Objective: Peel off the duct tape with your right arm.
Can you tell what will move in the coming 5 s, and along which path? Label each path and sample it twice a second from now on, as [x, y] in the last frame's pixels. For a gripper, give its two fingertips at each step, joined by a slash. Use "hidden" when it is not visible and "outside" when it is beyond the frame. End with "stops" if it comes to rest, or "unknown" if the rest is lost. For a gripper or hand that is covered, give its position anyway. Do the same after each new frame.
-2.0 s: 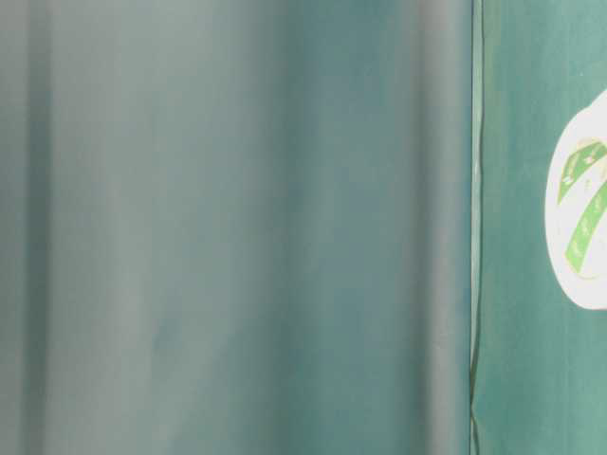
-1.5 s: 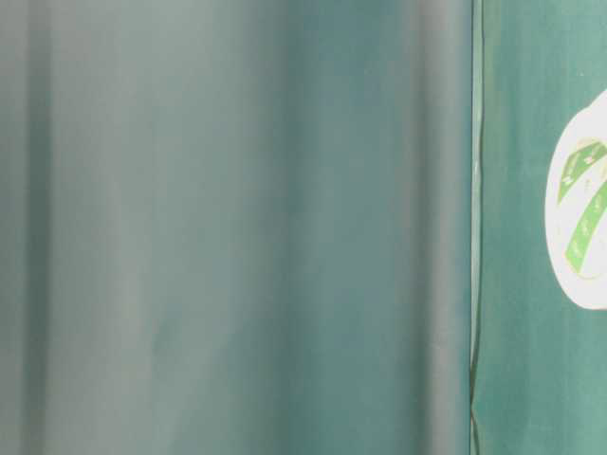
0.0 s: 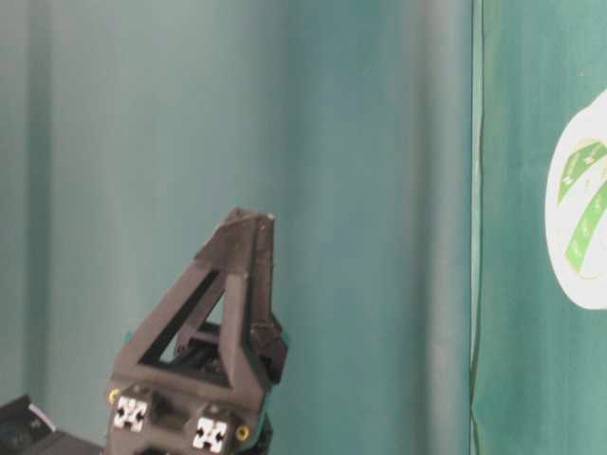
white duct tape roll: [603, 209] [603, 209] [603, 209] [603, 209] [603, 209] [603, 212] [595, 225] [551, 218] [462, 205] [390, 195] [391, 196]
left gripper: [266, 216]/[239, 211] [365, 207]/[350, 200] [518, 238]/[501, 231] [604, 220]/[580, 221] [605, 248]/[595, 243] [605, 268]/[605, 260] [605, 252]/[605, 248] [591, 213]/[590, 213] [504, 193]/[497, 193] [433, 177]/[420, 177] [434, 178]/[421, 178]

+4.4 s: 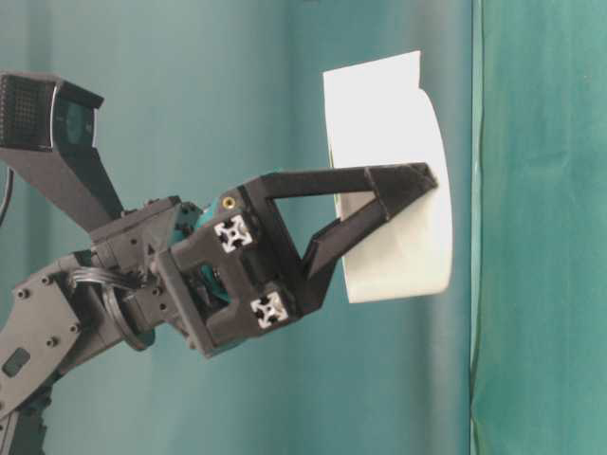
white duct tape roll: [390, 194] [391, 196] [392, 198] [393, 200] [389, 193] [389, 194] [401, 200] [412, 206] [408, 170] [283, 124] [130, 143]
left gripper: [433, 177]/[420, 177] [434, 178]/[421, 178] [436, 180]/[422, 180] [437, 183]/[424, 183] [433, 177]/[420, 177] [434, 178]/[421, 178] [454, 194]/[436, 188] [474, 210]/[451, 199] [496, 254]/[454, 219] [399, 254]/[341, 207] [237, 230]/[184, 195]
right gripper: outside [327, 63]/[348, 25] [347, 80]/[359, 57] [366, 96]/[370, 87] [357, 87]/[358, 82] [357, 87]/[359, 82] [357, 88]/[359, 83] [357, 89]/[359, 84] [353, 90]/[354, 85] [349, 92]/[351, 87] [352, 95]/[354, 91]

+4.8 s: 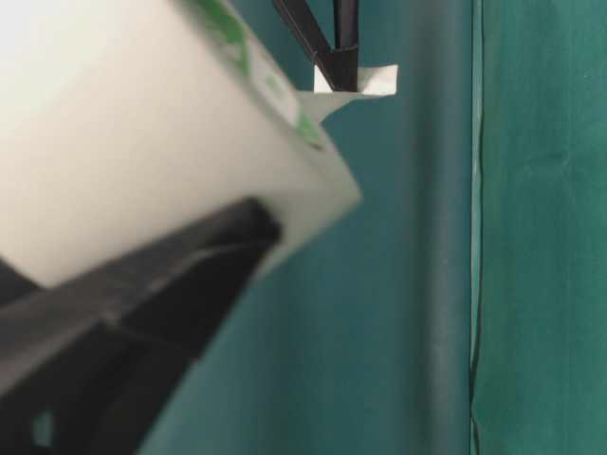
white duct tape roll: [142, 118] [114, 175] [87, 232] [61, 245] [50, 235] [42, 246] [38, 259] [61, 258] [68, 278] [59, 296] hidden
left gripper: [268, 218]/[209, 180] [194, 246]/[151, 216] [120, 274]/[93, 252] [76, 261]/[58, 247] [65, 233]/[49, 226] [46, 230]/[35, 228] [33, 237]/[25, 238] [76, 236]/[62, 242] [90, 251]/[75, 260] [78, 265]/[64, 275] outside
right gripper: [346, 94]/[348, 89] [361, 97]/[363, 93] [376, 101]/[378, 96] [398, 104]/[400, 99] [424, 107]/[425, 102] [445, 117]/[447, 112] [463, 128]/[465, 123] [474, 127]/[476, 122] [473, 129]/[475, 124] [479, 133]/[481, 128] [498, 132]/[502, 128]

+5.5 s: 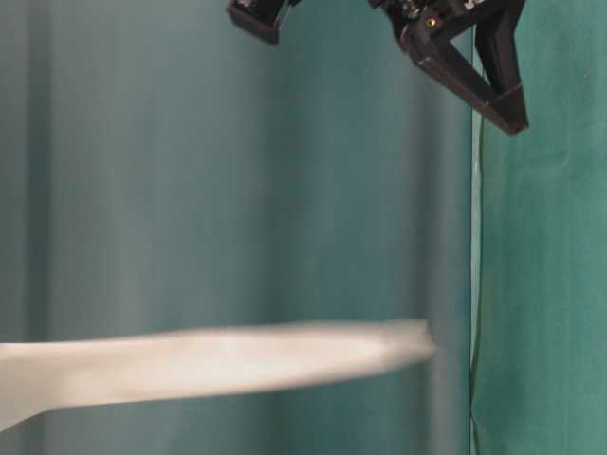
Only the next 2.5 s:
white duct tape roll: hidden hidden [125, 327] [165, 292] [269, 242] [365, 218]
left gripper: outside outside [155, 320]/[128, 324] [201, 286]/[172, 290] [317, 244]/[282, 245] [424, 231]/[384, 226]
right gripper: [517, 132]/[522, 128] [457, 106]/[462, 102] [397, 81]/[403, 77] [354, 48]/[366, 34] [335, 27]/[353, 3] outside

